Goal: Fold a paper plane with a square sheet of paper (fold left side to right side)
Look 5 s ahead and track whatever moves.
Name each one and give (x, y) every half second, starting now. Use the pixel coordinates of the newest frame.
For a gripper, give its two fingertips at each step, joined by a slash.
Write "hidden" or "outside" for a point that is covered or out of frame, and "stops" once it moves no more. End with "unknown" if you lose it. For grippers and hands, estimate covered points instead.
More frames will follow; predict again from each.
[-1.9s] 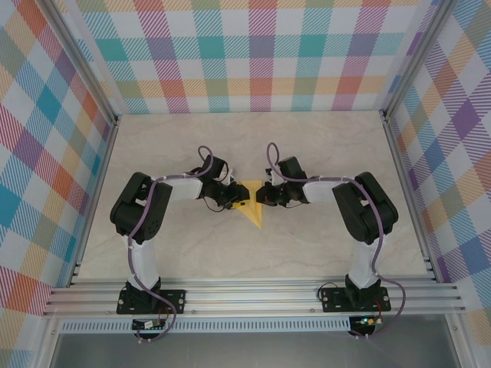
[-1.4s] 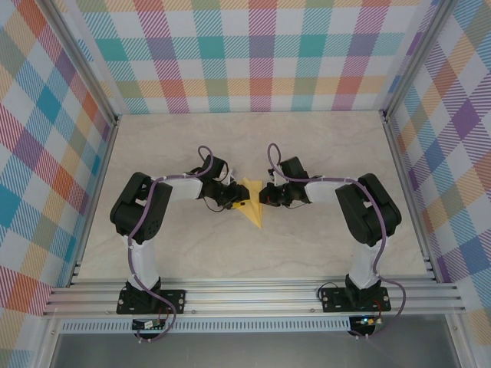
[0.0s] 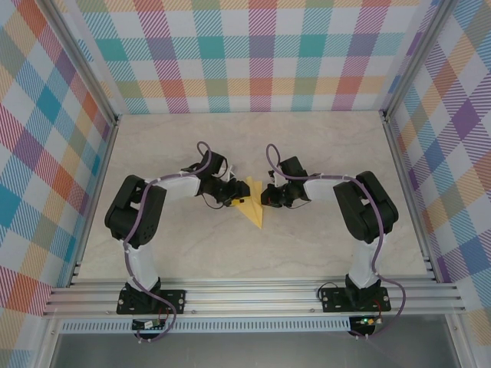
robot's left gripper: (244, 201)/(251, 197) (253, 195)/(258, 192) (255, 197)/(259, 194) stops
robot's right gripper: (261, 203)/(261, 203) (261, 203)/(261, 203) (261, 203)/(261, 203) (260, 203)/(260, 203) (261, 197)/(264, 197) (250, 218)/(253, 218) (251, 218)/(254, 218) (252, 220)/(255, 220) (253, 224)/(257, 224) (255, 219)/(259, 219) (259, 205)/(264, 207)

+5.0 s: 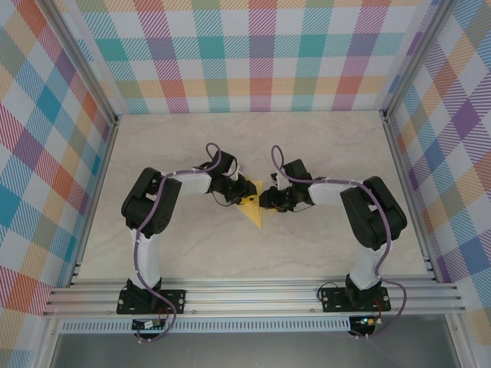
robot's left gripper: (253, 199)/(257, 197) (253, 199)/(257, 197) (253, 199)/(257, 197) (253, 199)/(257, 197) (250, 200)/(255, 196) (251, 193)/(253, 191) (255, 204)/(257, 203) (255, 204)/(256, 203) (250, 194)/(252, 193) (240, 185)/(242, 183) (255, 190)/(258, 189)

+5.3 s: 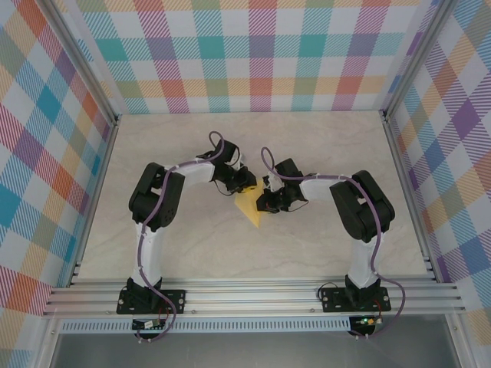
robot's left gripper: (253, 187)/(256, 186) (246, 176)/(249, 174) (237, 174)/(240, 172) (255, 189)/(258, 187) stops
robot's right gripper: (257, 211)/(257, 211) (257, 211)/(257, 211) (256, 211)/(257, 211) (256, 211)/(257, 211) (260, 210)/(264, 211) (246, 213)/(251, 213) (248, 218)/(252, 218) (248, 220)/(252, 220) (247, 222)/(251, 222) (251, 228)/(254, 228) (256, 226)/(259, 226)

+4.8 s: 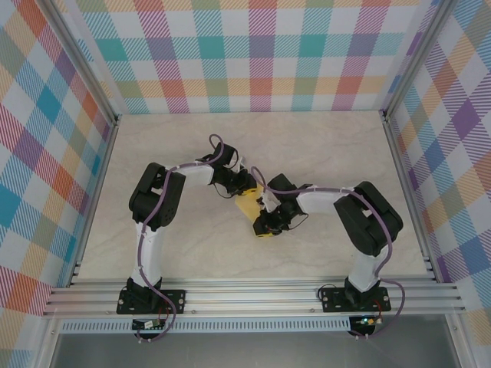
yellow paper sheet: (250, 199) (250, 199) (250, 199) (250, 199) (250, 199) (250, 199) (250, 199) (251, 198) (251, 197) (252, 196) (253, 160)
robot's left gripper: (254, 190)/(256, 189) (254, 190)/(256, 189) (254, 190)/(256, 189) (254, 190)/(256, 189) (254, 190)/(257, 189) (254, 190)/(257, 189) (254, 190)/(257, 188) (243, 171)/(250, 166) (245, 193)/(251, 189) (255, 191)/(255, 191) (250, 142)/(250, 142)
robot's right gripper: (255, 235)/(258, 235) (252, 214)/(254, 214) (250, 210)/(251, 210) (251, 216)/(252, 216) (252, 223)/(253, 223) (253, 228)/(254, 228) (262, 240)/(265, 240) (272, 207)/(287, 208) (271, 199)/(288, 202) (269, 196)/(287, 201) (270, 178)/(279, 186)

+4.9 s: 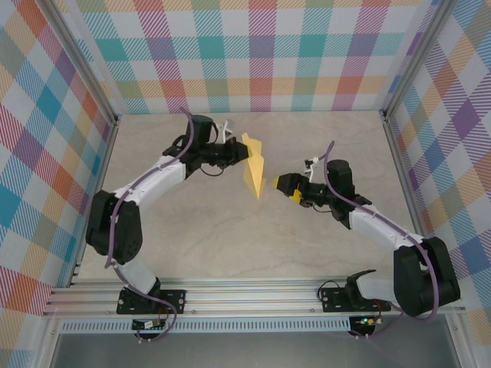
yellow paper sheet: (253, 165) (254, 142) (255, 146) (259, 151) hidden (265, 189) (264, 194) (264, 197) (266, 199) stops
robot's left gripper: (251, 155)/(251, 155) (251, 129)/(252, 128) (253, 135)/(254, 134) (243, 149)/(251, 145) (195, 154)/(211, 150) (183, 162)/(201, 158) (197, 171)/(213, 166) (245, 195)/(256, 189) (260, 191)/(261, 191) (262, 194)/(262, 194) (264, 193)/(264, 193)
robot's right gripper: (273, 184)/(284, 192) (262, 165)/(265, 171) (260, 165)/(260, 168) (265, 169)/(265, 169) (283, 186)/(283, 186) (270, 200)/(271, 199) (263, 208)/(277, 200) (283, 201)/(297, 204) (286, 196)/(298, 202) (283, 190)/(292, 197) (276, 186)/(281, 191)

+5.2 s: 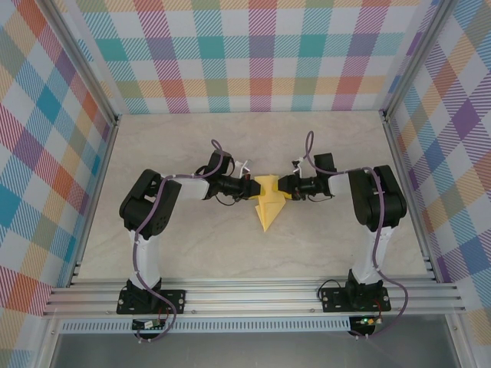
robot's left gripper: (264, 193)/(264, 193) (243, 185)/(253, 182) (255, 205)/(268, 212) (261, 218)/(273, 227) (259, 219)/(267, 225) (260, 218)/(268, 224) (261, 218)/(268, 224) (261, 220)/(265, 223) (258, 216)/(260, 217) (258, 209)/(258, 209) (265, 204)/(265, 204)
robot's right gripper: (273, 188)/(276, 192) (278, 191)/(278, 191) (272, 192)/(273, 192) (270, 193)/(271, 193) (270, 195)/(271, 195) (270, 194)/(271, 195) (270, 195)/(271, 196) (270, 195)/(272, 197) (279, 178)/(289, 183) (280, 195)/(291, 200) (268, 201)/(278, 206)

